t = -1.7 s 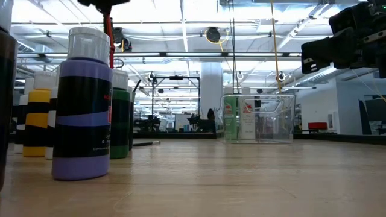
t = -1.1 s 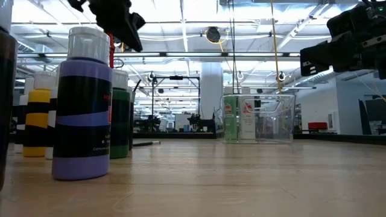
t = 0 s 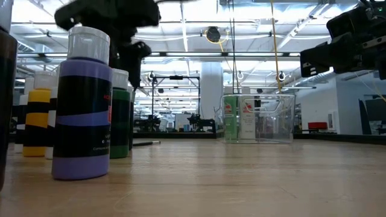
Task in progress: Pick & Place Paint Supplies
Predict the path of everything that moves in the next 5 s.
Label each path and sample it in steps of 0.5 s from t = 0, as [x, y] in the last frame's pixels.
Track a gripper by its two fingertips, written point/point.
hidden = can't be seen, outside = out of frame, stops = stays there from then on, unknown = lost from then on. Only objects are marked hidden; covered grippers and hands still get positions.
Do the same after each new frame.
black paint bottle: [125, 119] [127, 118] [130, 118] [174, 90] [227, 67] [232, 100] [231, 113] [231, 115] [231, 118] [232, 122] [230, 122]
robot's left gripper: [137, 91]/[118, 86] [134, 100]/[114, 97] [132, 98]/[125, 97] [180, 29]/[178, 27] [223, 55]/[225, 54] [230, 89]/[232, 89] [230, 101]/[232, 102] [229, 102]/[231, 103] [232, 104]/[235, 104] [230, 107]/[234, 107] [182, 52]/[182, 48]

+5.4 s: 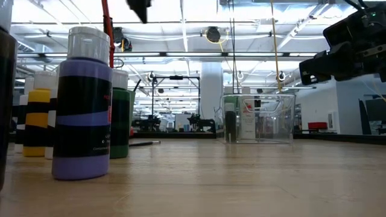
dark blue paint bottle: hidden hidden hidden hidden hidden hidden hidden [176, 46] [223, 84] [245, 106] [244, 112]
robot's left gripper: [143, 25]/[141, 18] [121, 78]/[119, 73] [110, 84]/[104, 78] [111, 91]/[102, 85] [109, 100]/[99, 96] [110, 100]/[102, 97] [106, 98]/[101, 96] [177, 29]/[176, 25] [238, 67]/[239, 67] [241, 90]/[242, 90] [242, 99]/[243, 100]
robot's right gripper: [305, 65]/[304, 66] [304, 68]/[303, 69] [299, 71]/[298, 71] [299, 72]/[298, 72] [299, 72]/[298, 72] [299, 72]/[298, 73] [299, 72]/[298, 73] [295, 74]/[294, 74] [320, 44]/[318, 44] [322, 39]/[320, 40] [322, 40]/[320, 41]

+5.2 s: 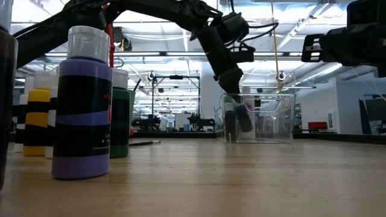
dark blue paint bottle: [242, 115] [240, 121] stops
robot's left gripper: [240, 99]/[241, 101] [242, 105]/[243, 108] [242, 104]/[245, 106] [245, 97]/[248, 98] [187, 42]/[189, 40] [145, 24]/[145, 24] [135, 43]/[135, 43] [133, 61]/[133, 61] [133, 58]/[133, 58] [132, 65]/[132, 65] [131, 68]/[131, 68]
robot's right gripper: [322, 41]/[320, 41] [322, 42]/[320, 42] [322, 43]/[320, 43] [322, 44]/[320, 44] [323, 48]/[321, 48] [323, 52]/[321, 52] [320, 44]/[319, 45] [293, 30]/[292, 30] [212, 16]/[212, 17] outside outside/[81, 18]

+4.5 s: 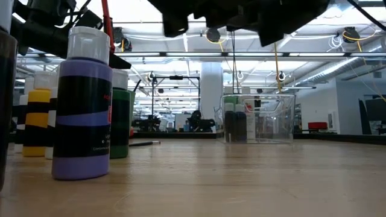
purple paint bottle: [83, 106] [83, 103] [84, 99] [100, 70] [201, 22] [255, 62] [258, 98] [254, 115] [256, 122] stops
robot's right gripper: outside outside/[81, 18] [91, 34]/[81, 53] [100, 17]/[92, 30] outside [257, 50]/[258, 51] [255, 78]/[256, 79] [247, 95]/[248, 96] [250, 103]/[252, 104] [245, 75]/[247, 77] [228, 1]/[221, 10]

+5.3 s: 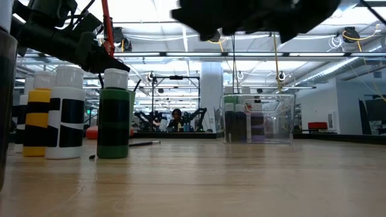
dark green paint bottle: [113, 115] [113, 115] [113, 115] [113, 115] [121, 76] [171, 31] [243, 27] [263, 82] [262, 99] [271, 107] [270, 116]
robot's right gripper: [181, 6]/[175, 15] [134, 37]/[129, 52] [123, 55]/[124, 67] [117, 70]/[118, 80] [116, 73]/[116, 80] outside [262, 21]/[262, 23] [262, 62]/[262, 64] [257, 80]/[257, 81] [268, 85]/[265, 86] [265, 96]/[263, 98]

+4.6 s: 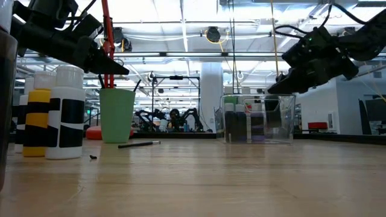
dark green paint bottle: [273, 108] [269, 118] [266, 122] stops
robot's left gripper: [130, 71]/[130, 71] [130, 71]/[130, 71] [130, 71]/[130, 71] [130, 71]/[130, 71] [130, 72]/[130, 72] [132, 66]/[132, 66] [131, 69]/[131, 68] [130, 70]/[130, 69] [131, 32]/[131, 31] [91, 29]/[84, 23] [90, 65]/[51, 41]
robot's right gripper: [268, 85]/[266, 87] [263, 95]/[261, 97] [262, 101]/[260, 103] [259, 86]/[257, 90] [276, 35]/[273, 40] [288, 48]/[288, 48] [291, 52]/[291, 52] [291, 49]/[291, 49] [289, 51]/[289, 51] [289, 58]/[289, 58] [289, 62]/[289, 62]

